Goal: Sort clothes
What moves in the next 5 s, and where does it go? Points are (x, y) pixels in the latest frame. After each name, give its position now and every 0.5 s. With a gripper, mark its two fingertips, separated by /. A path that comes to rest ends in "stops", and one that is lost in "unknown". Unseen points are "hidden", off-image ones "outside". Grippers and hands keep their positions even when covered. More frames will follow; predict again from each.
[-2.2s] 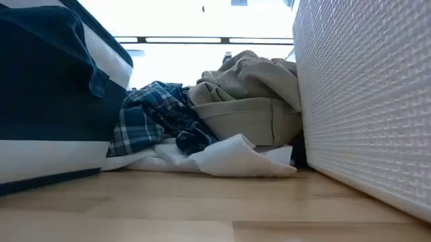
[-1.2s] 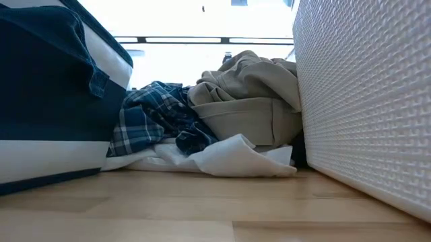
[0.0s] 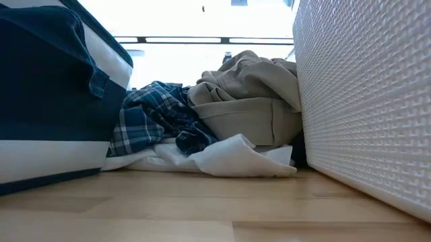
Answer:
blue plaid shirt: (160, 119) (160, 119) (160, 119) (160, 119) (160, 119) (160, 121) (161, 110) (158, 74) (145, 77) (154, 87) (156, 89)
left gripper: outside outside (106, 5)/(82, 4) (153, 42)/(114, 39) (160, 87)/(135, 87) (154, 107)/(139, 107) (150, 122)/(143, 122) outside outside outside outside

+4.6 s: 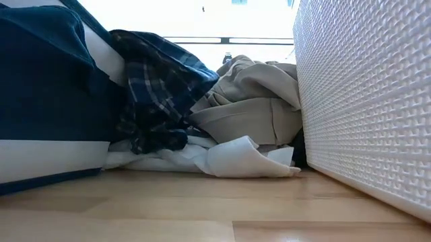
blue plaid shirt: (156, 89) (156, 89) (156, 89) (156, 89) (157, 89) (157, 90) (158, 90) (158, 90) (156, 86) (152, 80) (151, 81)
left gripper: outside outside outside outside (174, 93)/(154, 91) (175, 115)/(161, 113) (173, 117)/(161, 115) (172, 113)/(160, 111) (168, 117)/(163, 116) outside outside

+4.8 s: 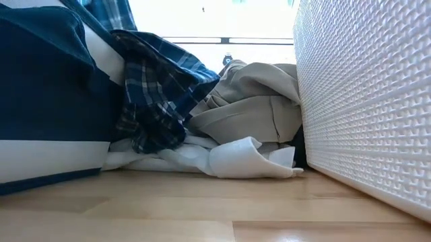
blue plaid shirt: (151, 81) (152, 83) (154, 85) (154, 85) (154, 85) (154, 85) (154, 85) (150, 73) (129, 49) (100, 52) (87, 59)
left gripper: outside outside outside outside outside outside (175, 79)/(157, 81) (167, 89)/(160, 89) outside outside outside

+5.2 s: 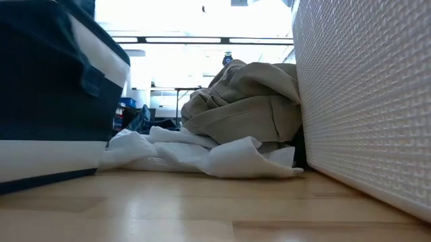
blue plaid shirt: (84, 61) (84, 61) (84, 61) (84, 61) (84, 61) (88, 57) (121, 37) (94, 37) (81, 37) (86, 41) (91, 44)
navy and white striped basket: (55, 98) (55, 98) (54, 98) (54, 98) (54, 98) (55, 98) (70, 97) (75, 97) (75, 97) (78, 97) (80, 97)
left gripper: outside outside outside (91, 77)/(67, 77) (98, 118)/(84, 118) (102, 108)/(97, 108) outside outside outside outside outside

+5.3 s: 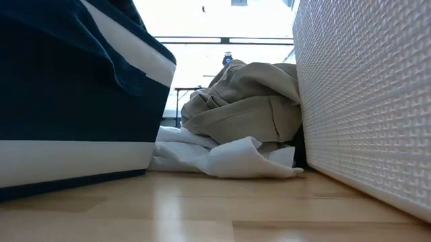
left gripper: outside outside outside outside (195, 40)/(189, 56) (198, 46)/(191, 61) (194, 47)/(187, 62) (191, 50)/(184, 64) (187, 56)/(180, 71) stops

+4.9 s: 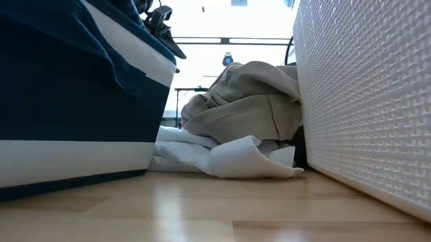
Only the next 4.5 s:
black garment: (306, 147) (306, 143) (303, 118) (288, 32) hidden hidden hidden hidden hidden hidden
left gripper: (186, 58)/(179, 72) (180, 44)/(172, 58) (176, 40)/(167, 54) (174, 46)/(165, 58) (160, 48)/(150, 59) (160, 50)/(150, 61) (160, 46)/(150, 58) (164, 46)/(154, 57) (165, 46)/(155, 58) (171, 51)/(160, 62)

